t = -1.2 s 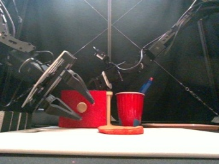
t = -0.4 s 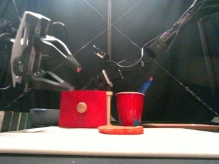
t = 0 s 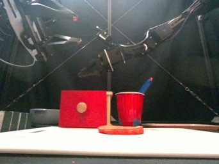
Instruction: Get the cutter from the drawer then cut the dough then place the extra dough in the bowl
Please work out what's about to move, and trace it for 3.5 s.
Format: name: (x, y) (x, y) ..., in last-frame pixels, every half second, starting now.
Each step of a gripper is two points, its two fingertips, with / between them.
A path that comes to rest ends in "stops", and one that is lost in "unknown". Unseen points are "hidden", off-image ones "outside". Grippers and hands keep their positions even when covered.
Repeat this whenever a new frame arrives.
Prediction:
robot's left gripper: (76, 46)/(69, 17) (67, 38)/(60, 20) (65, 38)/(57, 24) (64, 39)/(56, 25) (63, 38)/(54, 24) (62, 40)/(53, 26) stops
robot's right gripper: (81, 73)/(81, 73) (96, 73)/(96, 73) (92, 76)/(95, 81) (88, 83)/(91, 87) (87, 90)/(90, 93) (87, 92)/(90, 95) (89, 95)/(91, 96) (88, 83)/(89, 84)

